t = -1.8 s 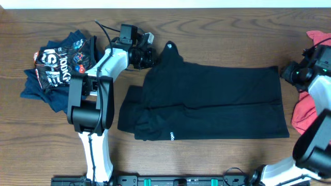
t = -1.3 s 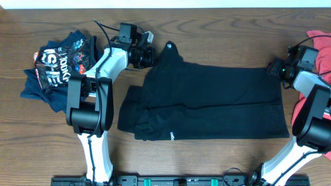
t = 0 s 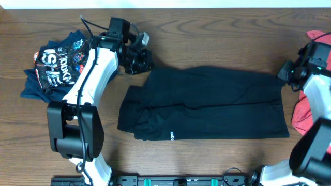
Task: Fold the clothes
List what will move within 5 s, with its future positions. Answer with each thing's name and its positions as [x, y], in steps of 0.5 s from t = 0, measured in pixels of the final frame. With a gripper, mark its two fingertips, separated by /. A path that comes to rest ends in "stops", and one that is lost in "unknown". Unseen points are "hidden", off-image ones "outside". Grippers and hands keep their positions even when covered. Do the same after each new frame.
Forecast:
black shirt with white logo: [203, 103] [201, 114] [201, 116] stops
robot's left gripper: [155, 70]/[155, 70] [146, 97]/[146, 97] [142, 108]/[143, 108] [138, 121]/[143, 121] [138, 105]/[150, 104] [143, 91]/[158, 92] [154, 98]/[161, 99] [158, 98]/[159, 98] [149, 116]/[150, 116] [140, 117]/[148, 118] [136, 115]/[147, 116]
robot's right gripper: [287, 76]/[287, 76] [293, 101]/[293, 101] [295, 105]/[295, 105] [290, 107]/[297, 110] [288, 107]/[297, 111] [287, 106]/[297, 111] [287, 106]/[297, 111] [287, 106]/[297, 111] [287, 106]/[297, 111] [284, 110]/[296, 116] [274, 110]/[288, 114]

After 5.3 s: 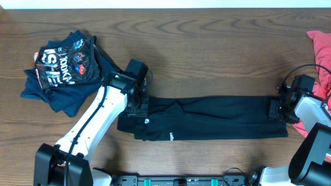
black shirt with white logo: [202, 118] [202, 118] [202, 118] [201, 117] [213, 114] [210, 114] [202, 115] [202, 115] [202, 115] [203, 115] [199, 114]
robot's left gripper: [133, 112]/[145, 112] [133, 112]/[145, 113] [133, 112]/[145, 112] [134, 111]/[145, 112] [135, 109]/[146, 110] [134, 108]/[147, 109] [134, 108]/[147, 109] [132, 108]/[150, 109] [139, 113]/[161, 112] [150, 120]/[169, 119] [161, 117]/[165, 117]
robot's right gripper: [269, 114]/[282, 117] [266, 113]/[287, 119] [265, 113]/[286, 117] [270, 112]/[270, 112] [295, 98]/[295, 98] [259, 95]/[259, 95] [230, 105]/[236, 104] [229, 105]/[237, 104] [245, 103]/[259, 104] stops

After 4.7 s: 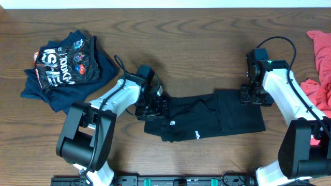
black shirt with white logo: [204, 115] [195, 114] [182, 111] [163, 107] [162, 106] [166, 106] [174, 106] [181, 107] [187, 108] stops
robot's left gripper: [154, 120]/[169, 118] [163, 116]/[163, 115] [133, 103]/[134, 103] [123, 94]/[123, 94] [123, 93]/[123, 93] [149, 89]/[149, 89] [194, 102]/[196, 102] [188, 97]/[196, 99] [156, 79]/[165, 79] [159, 90]/[167, 90] [160, 96]/[168, 96]
robot's right gripper: [245, 103]/[260, 104] [245, 103]/[260, 104] [245, 103]/[260, 104] [232, 102]/[242, 102] [210, 108]/[217, 107] [208, 112]/[215, 110] [208, 113]/[216, 111] [214, 110]/[225, 109] [203, 102]/[217, 99] [208, 121]/[209, 121] [220, 129]/[220, 129]

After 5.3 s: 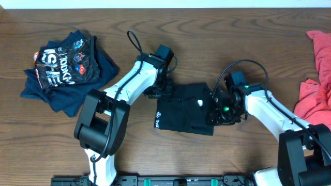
black shirt with white logo: [186, 108] [185, 109] [188, 111] [193, 113] [194, 113] [194, 112] [194, 112] [200, 102] [201, 99] stops
robot's left gripper: [160, 97]/[168, 97] [160, 97]/[168, 97] [159, 98]/[168, 98] [157, 99]/[172, 100] [154, 114]/[169, 113] [150, 98]/[169, 97] [158, 90]/[173, 91] [157, 112]/[170, 112] [159, 89]/[181, 88] [174, 88]/[191, 88] [197, 89]/[201, 89]
robot's right gripper: [207, 123]/[214, 123] [202, 116]/[211, 115] [212, 126]/[212, 126] [225, 126]/[225, 126] [226, 102]/[229, 102] [227, 97]/[233, 97] [209, 120]/[213, 120] [219, 93]/[226, 93] [222, 89]/[237, 89] [224, 94]/[241, 93] [226, 95]/[242, 94]

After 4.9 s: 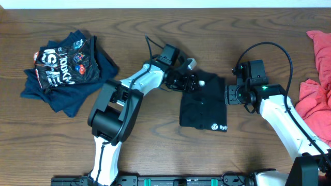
black shirt with white logo: [204, 101] [186, 89] [117, 59] [79, 55] [72, 60] [72, 65] [72, 66] stops
robot's left gripper: [193, 89]/[201, 90] [177, 72]/[177, 72] [102, 43]/[102, 42] [56, 47]/[56, 47] [39, 65]/[59, 50] [23, 51]/[45, 36] [31, 63]/[52, 48] [41, 75]/[61, 61] [90, 37]/[116, 36] [107, 61]/[135, 67] [91, 103]/[123, 112]
robot's right gripper: [225, 94]/[242, 94] [232, 97]/[248, 97] [235, 97]/[252, 97] [235, 97]/[252, 97] [235, 97]/[252, 97] [234, 97]/[252, 97] [234, 97]/[252, 97] [233, 98]/[253, 99] [224, 79]/[247, 79] [248, 78]/[275, 82] [247, 106]/[274, 109]

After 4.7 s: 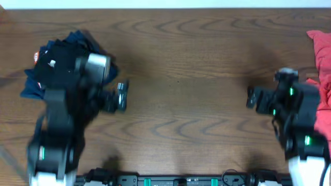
robot's left gripper: [97, 75]/[128, 83] [90, 111]/[122, 120] [91, 115]/[123, 123] [91, 115]/[123, 123] [91, 115]/[123, 123] [91, 115]/[123, 123] [91, 115]/[123, 123] [91, 115]/[123, 123] [91, 116]/[122, 124] [86, 125]/[119, 133] [91, 110]/[120, 113]
robot's right gripper: [249, 89]/[277, 92] [245, 112]/[272, 115] [243, 121]/[270, 125] [245, 116]/[273, 118] [244, 101]/[273, 99] [240, 105]/[269, 102] stops

